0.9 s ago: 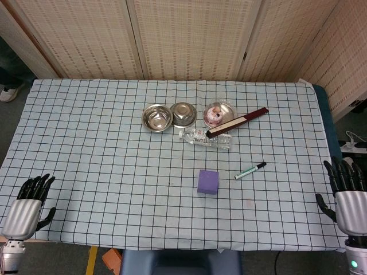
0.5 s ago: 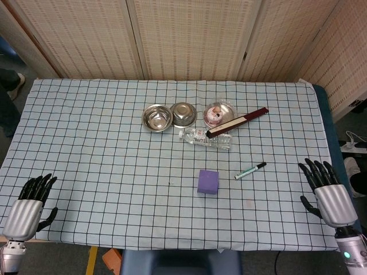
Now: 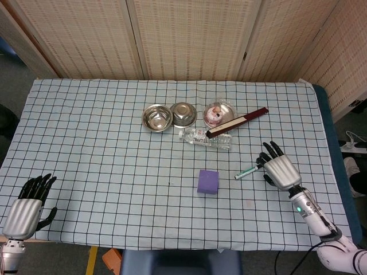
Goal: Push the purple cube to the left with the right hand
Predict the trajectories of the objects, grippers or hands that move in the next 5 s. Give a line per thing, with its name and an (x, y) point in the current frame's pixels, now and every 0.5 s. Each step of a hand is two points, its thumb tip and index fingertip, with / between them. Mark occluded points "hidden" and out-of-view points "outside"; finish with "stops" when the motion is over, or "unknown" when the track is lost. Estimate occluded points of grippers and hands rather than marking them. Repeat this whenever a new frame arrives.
purple cube: (208, 182) (208, 182) (208, 182) (208, 182) (208, 182) (208, 182) (208, 182) (205, 182) (191, 181) (176, 183) (160, 186)
green marker with black cap: (251, 171) (251, 171) (252, 173) (253, 175) (253, 176) (256, 176) (251, 179) (236, 180) (219, 176) (204, 179) (187, 181)
right robot hand: (265, 175)/(257, 160) (251, 176)/(243, 162) (250, 178)/(242, 164) (249, 180)/(242, 166) (249, 181)/(242, 167) (251, 180)/(246, 165) (247, 182)/(242, 167) (231, 184)/(226, 168) (214, 181)/(209, 165) (198, 183)/(193, 168) (182, 185)/(176, 170)

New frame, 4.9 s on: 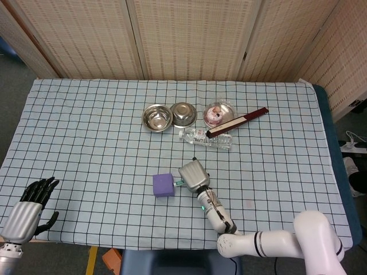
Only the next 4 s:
purple cube: (163, 185) (146, 188) (134, 190) (122, 192) (116, 194) stops
green marker with black cap: (191, 180) (173, 184) (161, 185) (150, 186) (150, 183) (189, 176) (235, 179) (237, 175) (237, 175)
left robot hand: (57, 212)/(58, 180) (56, 211)/(57, 180) (55, 212)/(56, 180) (54, 212)/(56, 180) (55, 212)/(56, 180) (59, 214)/(61, 183) (64, 215)/(68, 184) (62, 214)/(66, 183) (57, 211)/(58, 181)
right robot hand: (185, 184)/(180, 170) (167, 187)/(161, 174) (155, 189)/(149, 175) (144, 190)/(138, 175) (143, 187)/(137, 173) (183, 179)/(178, 165) (230, 184)/(224, 167) (249, 187)/(241, 162) (306, 189)/(309, 158)

